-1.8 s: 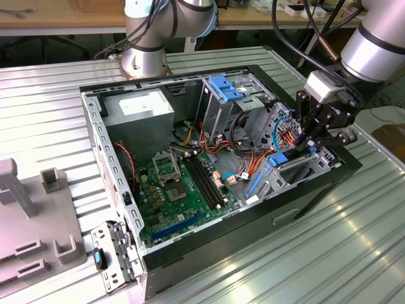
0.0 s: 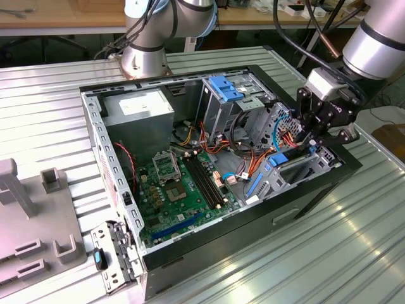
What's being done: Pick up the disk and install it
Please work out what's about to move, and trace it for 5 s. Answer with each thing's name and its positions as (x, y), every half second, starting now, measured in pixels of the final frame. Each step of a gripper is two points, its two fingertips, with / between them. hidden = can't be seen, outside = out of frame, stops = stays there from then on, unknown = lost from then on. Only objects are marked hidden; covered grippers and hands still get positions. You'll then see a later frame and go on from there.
gripper: (300, 143)/(305, 149) (303, 142)/(305, 144) (304, 143)/(304, 143) (304, 143)/(304, 143) (304, 143)/(304, 143) (305, 142)/(305, 143) (312, 132)/(312, 132) (310, 126)/(310, 126) (303, 114)/(303, 114) (298, 109)/(298, 110) (301, 107)/(301, 107)

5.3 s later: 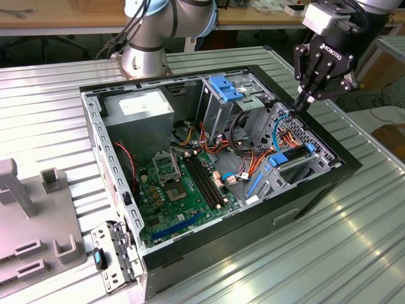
gripper: (302, 106)/(302, 107) (296, 102)/(304, 108) (293, 102)/(302, 110) (290, 105)/(300, 113) (289, 107)/(299, 115) (289, 107)/(299, 115) (294, 111)/(294, 112) (294, 112)/(294, 112) (295, 113)/(298, 115) (295, 114)/(301, 118) (298, 117)/(305, 121)

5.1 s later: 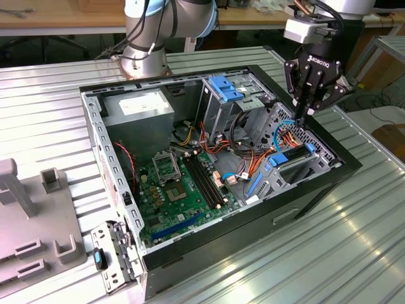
gripper: (299, 118)/(305, 122) (302, 120)/(308, 124) (304, 123)/(310, 127) (301, 126)/(308, 130) (297, 129)/(304, 132) (297, 129)/(304, 132) (299, 130)/(302, 131) (300, 130)/(302, 131) (299, 129)/(305, 132) (301, 129)/(307, 132) (303, 130)/(308, 133)

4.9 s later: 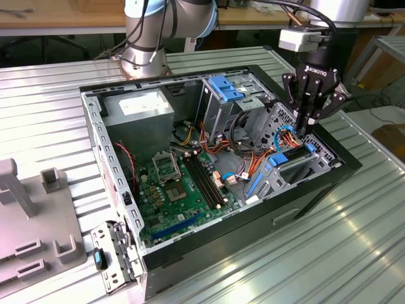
gripper: (302, 130)/(308, 133) (307, 132)/(310, 134) (306, 134)/(309, 135) (296, 133)/(298, 134) (293, 135)/(295, 137) (292, 136)/(295, 138) (292, 136)/(295, 138) (292, 136)/(295, 138) (291, 135)/(293, 137) (289, 134)/(291, 136) (292, 138)/(294, 140)

